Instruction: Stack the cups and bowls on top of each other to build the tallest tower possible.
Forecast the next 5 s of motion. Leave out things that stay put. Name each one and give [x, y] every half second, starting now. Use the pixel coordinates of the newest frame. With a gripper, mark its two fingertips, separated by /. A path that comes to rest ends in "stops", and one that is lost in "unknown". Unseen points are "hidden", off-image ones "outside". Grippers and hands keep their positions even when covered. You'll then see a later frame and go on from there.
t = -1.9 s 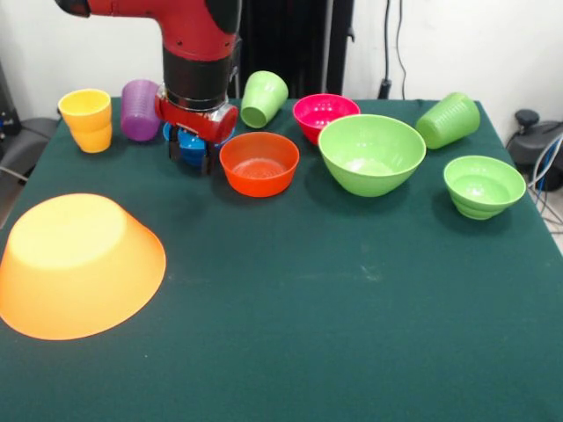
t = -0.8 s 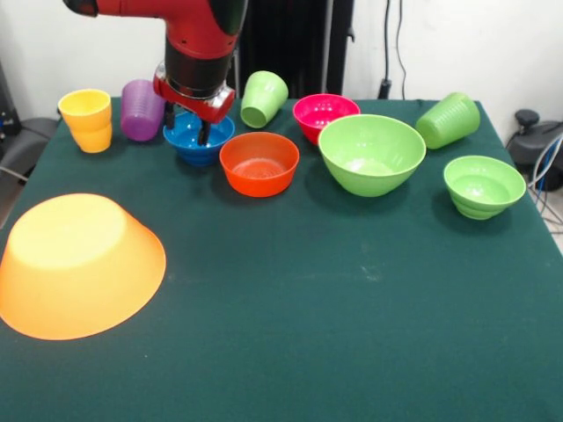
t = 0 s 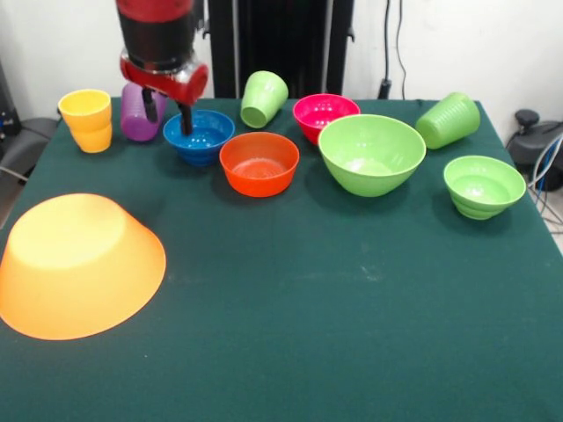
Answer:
gripper: [183, 133]/[158, 123] [211, 119]/[180, 120] [241, 118]/[209, 125] [252, 132]/[224, 141] [245, 136]/[220, 147] [239, 136]/[215, 147] [237, 145]/[215, 157] [247, 156]/[227, 168] [252, 165]/[233, 178] stops

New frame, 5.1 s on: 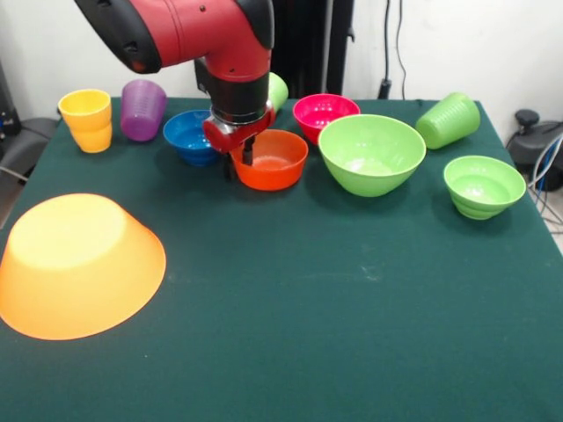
small red-orange bowl: [269, 159] [270, 156] [263, 154] [245, 149] [201, 135] [177, 126] [135, 127] [61, 135] [0, 153] [0, 164] hidden
blue bowl: [199, 137] [199, 137] [193, 137] [177, 136] [164, 134] [176, 148] [168, 149] stops
gripper: [250, 167]/[233, 178] [244, 170]/[239, 173] [243, 170]/[239, 173] [225, 168]/[224, 168] [180, 154]/[180, 154] [150, 144]/[150, 144] [117, 145]/[117, 145] [49, 154]/[49, 154] outside outside outside

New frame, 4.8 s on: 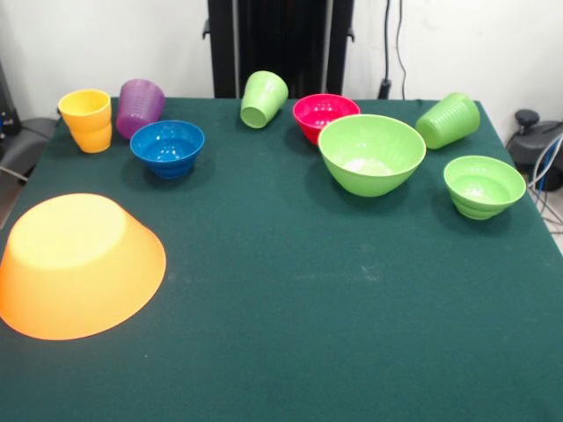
small red-orange bowl: hidden hidden [0, 231] [0, 238] [1, 249] [15, 255] [13, 252] [3, 244] [0, 239] stops
large light orange bowl: [79, 267] [79, 267] [80, 267] [93, 262] [115, 255] [133, 248] [139, 246] stops

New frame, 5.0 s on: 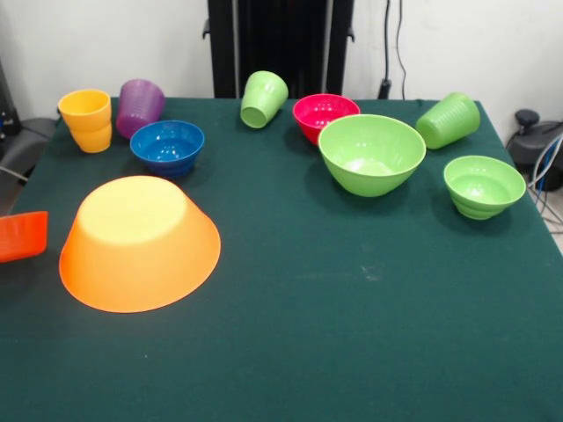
small red-orange bowl: [0, 238] [13, 223] [27, 211] [42, 205] [59, 205] [74, 210] [85, 212] [94, 211] [118, 215] [138, 218] [152, 210]
large light orange bowl: [139, 245] [139, 245] [139, 245] [141, 246] [152, 249] [167, 254] [178, 258] [186, 260] [209, 265] [227, 271] [234, 274]
gripper: outside outside [4, 237]/[4, 237] [28, 234]/[28, 234] [48, 238]/[48, 238] [59, 241]/[59, 241] [70, 242]/[70, 242] [92, 240]/[92, 240] [124, 243]/[124, 243] [138, 244]/[138, 244] [148, 234]/[148, 234]

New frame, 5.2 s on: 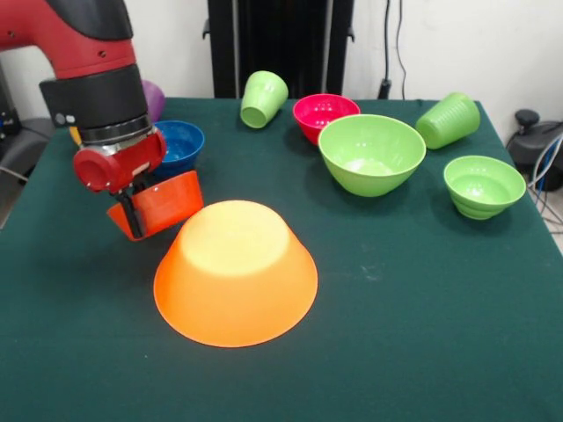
small red-orange bowl: [157, 206] [164, 186] [175, 188] [201, 220] [199, 231] [194, 233] [191, 224] [196, 196] [211, 189] [228, 192] [243, 183]
large light orange bowl: [236, 274] [236, 274] [236, 274] [271, 299] [280, 307] stops
gripper: [148, 233]/[148, 233] [151, 212]/[151, 212] [162, 214]/[162, 214] [186, 254]/[186, 254] [185, 267]/[185, 267] [165, 262]/[165, 262] [155, 247]/[155, 247] [169, 221]/[169, 221] [188, 219]/[188, 219] [204, 221]/[204, 221] [220, 213]/[220, 213]

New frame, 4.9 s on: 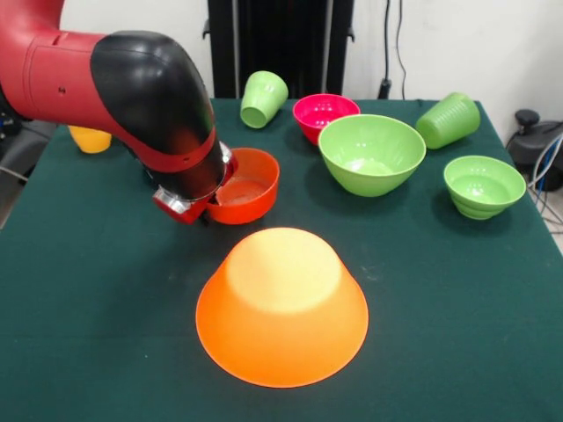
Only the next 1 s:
small red-orange bowl: [241, 186] [249, 171] [228, 154]
gripper: [217, 215]/[217, 215] [222, 205]/[222, 205] [198, 188]/[198, 188]

